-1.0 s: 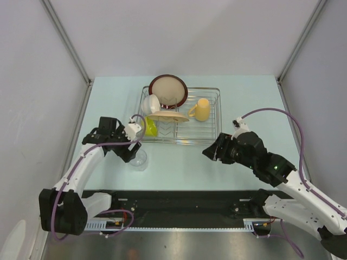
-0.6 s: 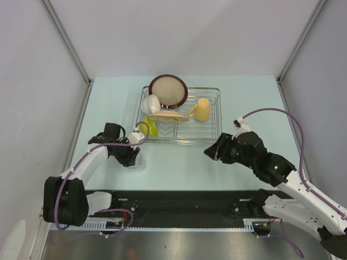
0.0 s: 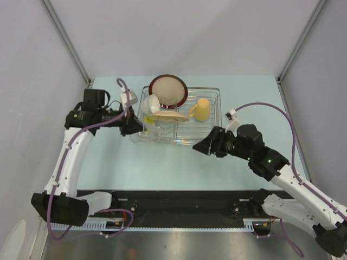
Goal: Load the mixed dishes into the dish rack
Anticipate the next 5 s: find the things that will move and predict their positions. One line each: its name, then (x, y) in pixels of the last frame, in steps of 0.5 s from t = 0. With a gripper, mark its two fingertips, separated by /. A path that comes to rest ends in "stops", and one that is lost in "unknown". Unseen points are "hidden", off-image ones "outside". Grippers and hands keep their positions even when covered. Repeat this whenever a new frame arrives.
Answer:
clear plastic cup: (145, 133) (164, 132) (164, 128) (166, 128) (169, 127) (170, 129) (170, 129) (178, 124) (203, 109) (208, 114) (204, 118)
robot's left gripper: (146, 128)/(147, 129) (169, 128)/(169, 129) (170, 125)/(170, 126) (171, 126)/(171, 127) (173, 126)/(173, 126) (175, 128)/(175, 128) (175, 128)/(174, 128) (171, 122)/(169, 132) (131, 99)/(133, 107) (119, 118)/(134, 127) (115, 122)/(131, 131)
robot's right gripper: (193, 146)/(202, 148) (179, 133)/(181, 132) (183, 133)/(180, 131) (177, 136)/(175, 135) (172, 137)/(170, 135) (171, 134)/(169, 132) (169, 135)/(166, 134) (177, 132)/(176, 131) (201, 112)/(210, 116) (202, 118)/(217, 118) (200, 123)/(214, 121)

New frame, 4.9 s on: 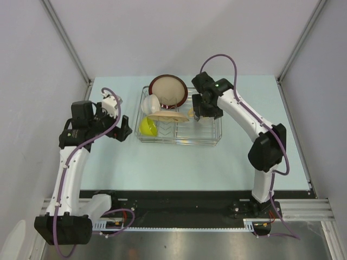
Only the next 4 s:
clear plastic cup: (204, 115) (204, 124) (202, 128) stops
robot's left gripper: (115, 121)/(132, 130) (114, 120)/(131, 130) (114, 120)/(131, 130) (114, 120)/(131, 130) (114, 120)/(131, 130) (114, 120)/(131, 130) (113, 118)/(130, 128) (108, 117)/(127, 125) (107, 118)/(126, 125)
robot's right gripper: (200, 120)/(214, 118) (199, 126)/(213, 124) (196, 132)/(209, 129) (196, 131)/(208, 129) (196, 130)/(209, 129) (196, 132)/(213, 129) (198, 122)/(217, 119) (206, 126)/(227, 123) (202, 130)/(223, 127)

